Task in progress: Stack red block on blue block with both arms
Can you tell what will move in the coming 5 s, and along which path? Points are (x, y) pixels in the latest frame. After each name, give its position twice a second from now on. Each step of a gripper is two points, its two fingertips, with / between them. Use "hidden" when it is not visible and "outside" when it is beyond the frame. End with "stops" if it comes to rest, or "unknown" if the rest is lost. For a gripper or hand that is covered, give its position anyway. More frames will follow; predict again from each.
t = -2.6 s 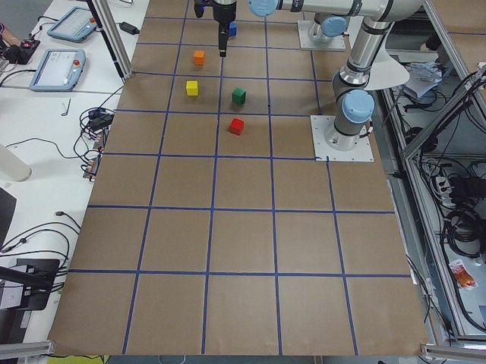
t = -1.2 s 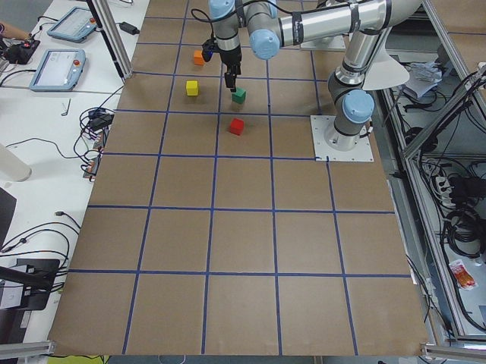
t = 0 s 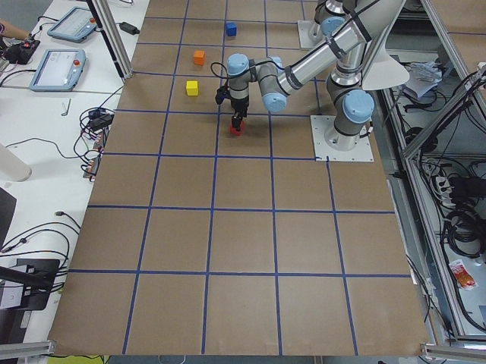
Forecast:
red block: (236, 127) (230, 114) (223, 102) (220, 92) (220, 83) (220, 75) stops
right gripper: (237, 130)/(235, 123) (230, 118)/(229, 111) (223, 105)/(223, 99) (220, 95)/(220, 89) (220, 86)/(220, 80) (220, 78)/(220, 72) (217, 75)/(218, 68) (218, 71)/(219, 63) (220, 66)/(221, 57) (222, 61)/(222, 52) (222, 60)/(222, 51)
left gripper: outside outside outside outside outside outside outside outside outside (222, 45)/(222, 38) (221, 61)/(221, 53)

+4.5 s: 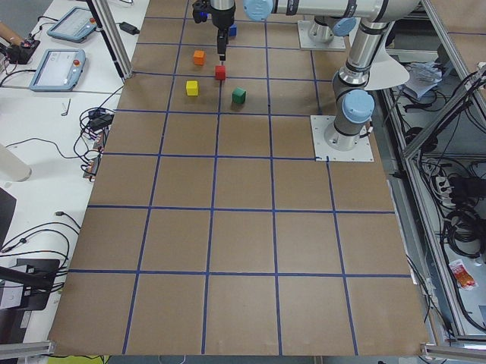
red block: (220, 73) (220, 73) (220, 73) (219, 72) hidden hidden hidden hidden hidden (231, 22) (231, 22)
left gripper: (222, 45)/(222, 38) (221, 61)/(221, 53) (221, 74)/(221, 67) (220, 74)/(220, 68) (221, 61)/(221, 55) (224, 42)/(224, 36) (226, 23)/(226, 17) (229, 22)/(229, 17) stops

